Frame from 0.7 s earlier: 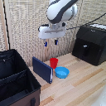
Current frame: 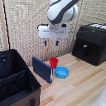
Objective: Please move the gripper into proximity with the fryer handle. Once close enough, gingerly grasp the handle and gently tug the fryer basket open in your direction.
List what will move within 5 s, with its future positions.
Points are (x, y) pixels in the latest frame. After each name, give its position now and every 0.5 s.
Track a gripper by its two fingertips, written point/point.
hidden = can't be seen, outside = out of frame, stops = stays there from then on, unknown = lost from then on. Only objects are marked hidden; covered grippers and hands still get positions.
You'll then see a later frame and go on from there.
gripper: (57, 45)/(47, 45) (58, 46)/(48, 45) (59, 46)/(50, 44) (61, 45)/(52, 43) (64, 48)/(56, 45) (70, 48)/(63, 46) (75, 47)/(68, 45) (80, 47)/(73, 44) (87, 48)/(80, 46) (87, 50)/(80, 47) (86, 51)/(80, 48)

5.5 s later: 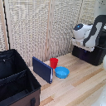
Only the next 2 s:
black air fryer basket: (92, 50) (91, 51) (89, 52) (85, 53) (81, 56)
gripper: (86, 51)/(83, 50) (86, 52)/(82, 51) (83, 54)/(79, 53) (79, 57)/(75, 55) (72, 60)/(69, 58)

